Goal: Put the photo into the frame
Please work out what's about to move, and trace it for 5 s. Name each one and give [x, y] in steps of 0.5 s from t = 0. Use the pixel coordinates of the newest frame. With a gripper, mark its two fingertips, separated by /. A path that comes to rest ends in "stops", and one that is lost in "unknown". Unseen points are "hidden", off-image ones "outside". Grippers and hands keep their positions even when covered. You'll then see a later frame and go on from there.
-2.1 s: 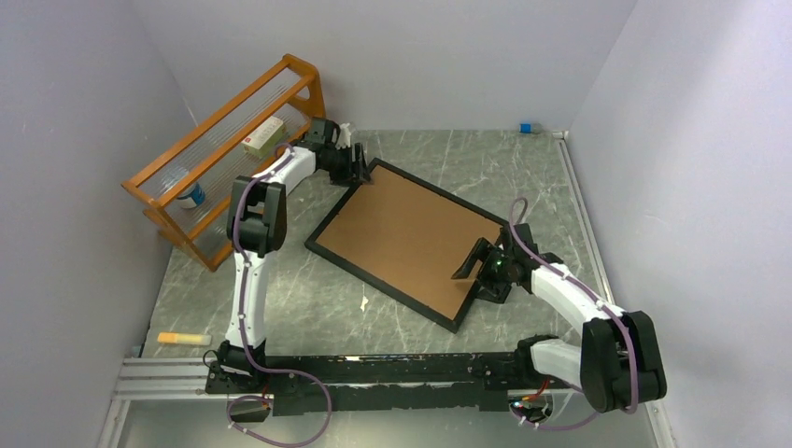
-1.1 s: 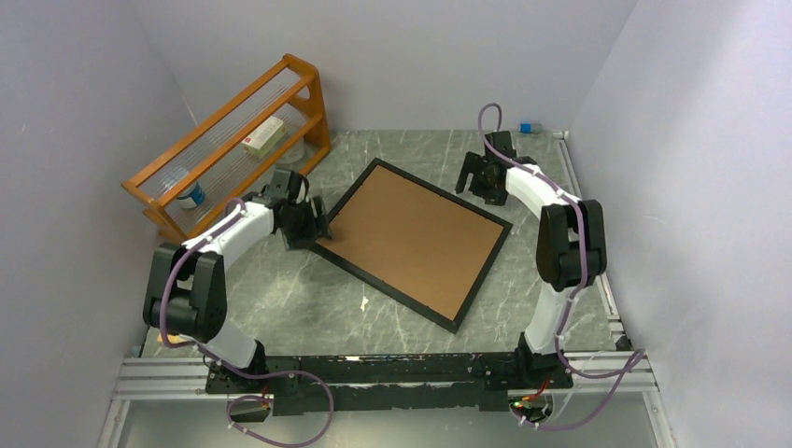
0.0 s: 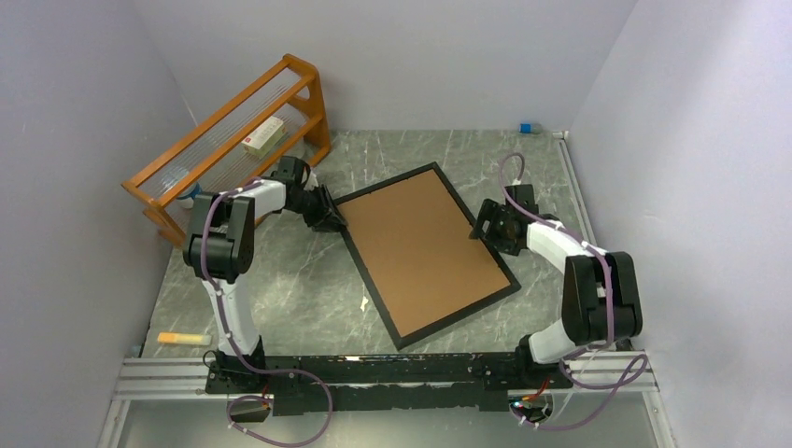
robot's left gripper: [340, 229]/[348, 223] [337, 224]/[355, 213] [345, 256]/[354, 248] [349, 254]/[354, 249] stops
robot's right gripper: [469, 236]/[495, 248] [450, 215]/[470, 223] [361, 254]/[363, 255] [355, 262]/[356, 262] [359, 265]/[359, 265] [365, 262]/[365, 262] [367, 259]/[370, 260] [376, 241]/[377, 242] [350, 220]/[350, 220] stops

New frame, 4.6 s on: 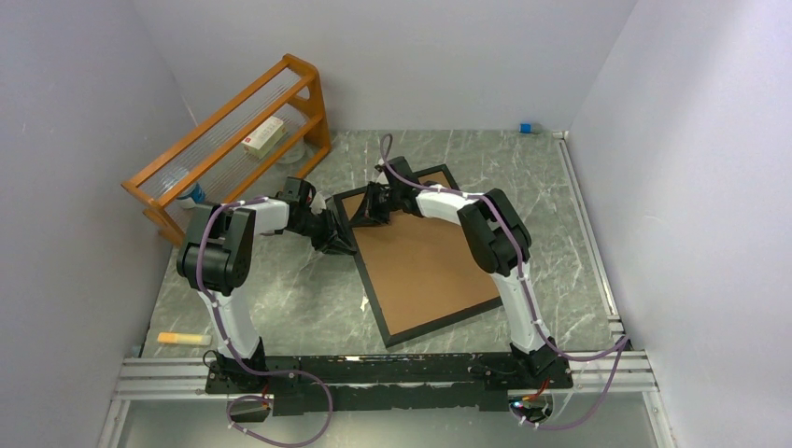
robot's left gripper: [352, 252]/[355, 250] [352, 252]/[355, 250] [352, 252]/[354, 250] [349, 256]/[360, 247] [353, 255]/[357, 251] [353, 255]/[357, 252] [353, 255]/[357, 252] [353, 255]/[356, 252] [353, 255]/[356, 252] [351, 257]/[359, 250] [348, 247]/[363, 236]
robot's right gripper: [351, 224]/[352, 225] [353, 226]/[353, 226] [358, 224]/[358, 225] [373, 245]/[376, 246] [367, 295]/[368, 295] [374, 306]/[374, 306] [377, 309]/[377, 309] [379, 309]/[380, 309] [384, 304]/[384, 304] [406, 263]/[413, 264] [481, 209]/[508, 224]

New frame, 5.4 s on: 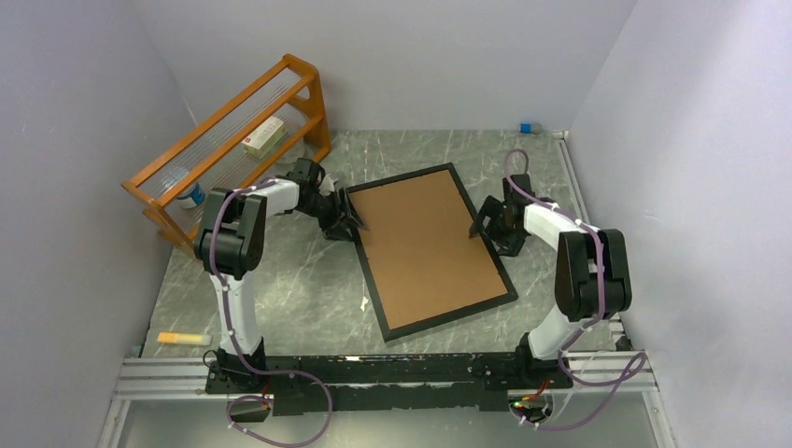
black picture frame with sunflower photo: [424, 248] [416, 246] [409, 244] stops
robot's left gripper: [353, 239]/[366, 228] [365, 208]/[374, 200] [354, 200]/[371, 192] [312, 251]/[331, 243] [311, 282]/[321, 276] [317, 280]/[322, 277] [317, 279]/[321, 277] [317, 279]/[322, 277] [317, 279]/[322, 277] [313, 283]/[328, 275] [319, 281]/[326, 277]
robot's right gripper: [471, 236]/[497, 252] [453, 269]/[475, 284] [449, 261]/[475, 273] [376, 250]/[385, 250] [330, 285]/[331, 284] [335, 283]/[336, 283] [337, 280]/[338, 280] [339, 279]/[340, 279] [342, 269]/[345, 269] [361, 282]/[365, 281] [376, 303]/[376, 303]

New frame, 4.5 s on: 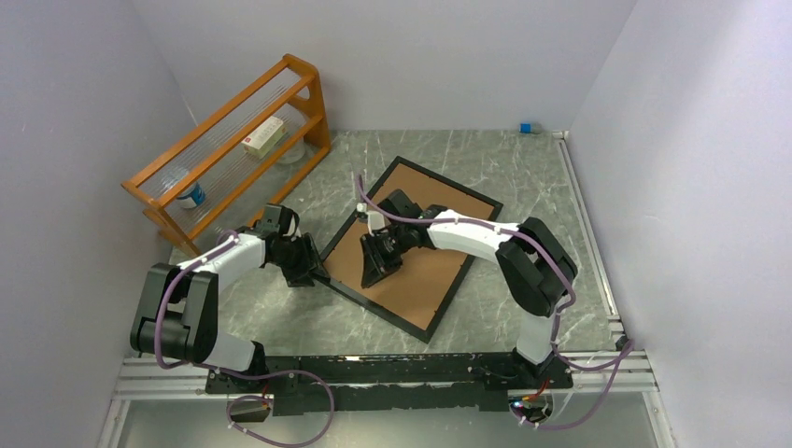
robot's left gripper: [313, 283]/[328, 275] [319, 281]/[326, 277] [319, 281]/[325, 277] [319, 281]/[325, 277] [320, 281]/[325, 277] [320, 281]/[325, 278] [320, 281]/[325, 278] [315, 279]/[325, 274] [313, 225]/[337, 219] [325, 233]/[344, 229] [345, 245]/[355, 241]
robot's right gripper: [363, 286]/[366, 285] [377, 303]/[377, 303] [380, 301]/[380, 301] [376, 302]/[376, 302] [380, 305]/[380, 305] [381, 304]/[381, 304] [383, 301]/[383, 301] [392, 278]/[393, 278] [439, 230]/[464, 239] [456, 250]/[482, 263] [462, 231]/[486, 242]

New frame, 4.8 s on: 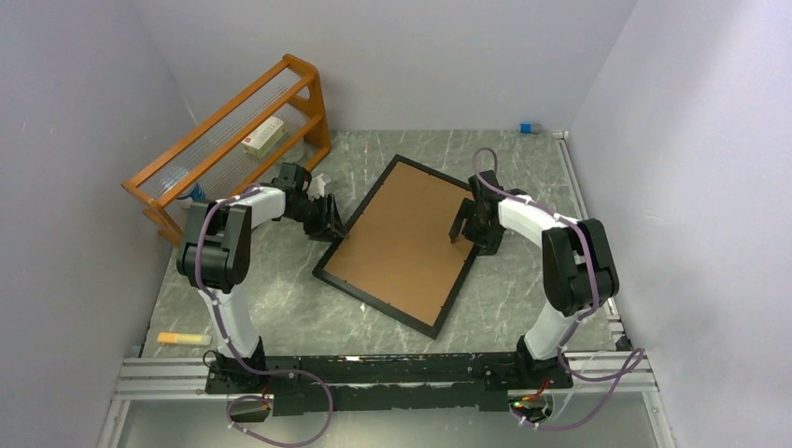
black picture frame with sunflower photo: [410, 243] [422, 240] [434, 238] [438, 238] [455, 244] [460, 246] [460, 246] [459, 244] [457, 241] [452, 238] [410, 206]
robot's left gripper: [338, 240]/[349, 236] [360, 264]/[374, 261] [325, 258]/[343, 250] [321, 263]/[338, 254] [334, 264]/[349, 254] [348, 273]/[361, 263] [352, 276]/[368, 265] [368, 269]/[384, 259] [396, 273]/[403, 266] [398, 264]/[401, 260] [355, 205]/[362, 203]
robot's right gripper: [454, 241]/[479, 252] [472, 203]/[497, 214] [379, 218]/[407, 219] [374, 233]/[388, 232] [397, 249]/[404, 249] [395, 250]/[405, 251] [402, 249]/[403, 249] [400, 247]/[402, 247] [398, 238]/[399, 238] [394, 217]/[418, 223] [444, 174]/[466, 185]

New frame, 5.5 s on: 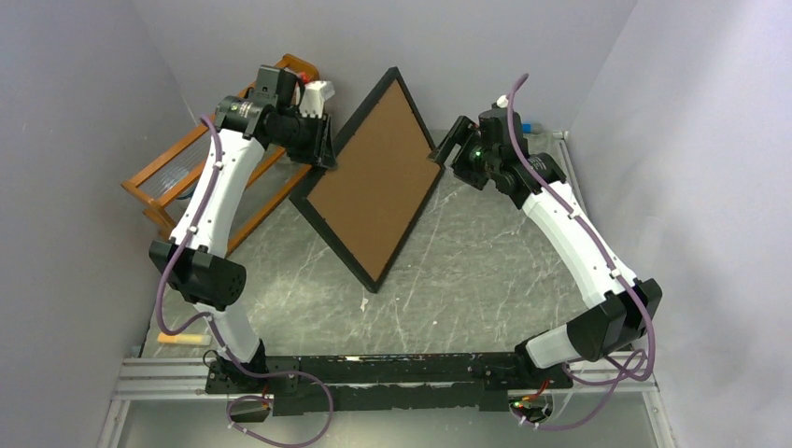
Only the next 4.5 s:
black picture frame with sunflower photo: [372, 179] [385, 173] [401, 191] [418, 208] [431, 221] [421, 231] [421, 226] [423, 223] [427, 229] [428, 235]
robot's left gripper: [326, 164]/[335, 165] [353, 158]/[362, 163] [381, 173]/[394, 185] [421, 203]/[430, 224] [394, 187]/[412, 197] [335, 224]/[359, 221] [342, 248]/[359, 244] [356, 257]/[370, 254] [377, 282]/[389, 282] [378, 295]/[396, 303]
robot's right gripper: [431, 156]/[455, 172] [414, 137]/[434, 160] [419, 132]/[437, 158] [451, 153]/[462, 172] [469, 186]/[480, 203] [461, 198]/[475, 217] [459, 201]/[473, 220] [470, 185]/[490, 201] [457, 190]/[479, 200] [441, 184]/[463, 190]

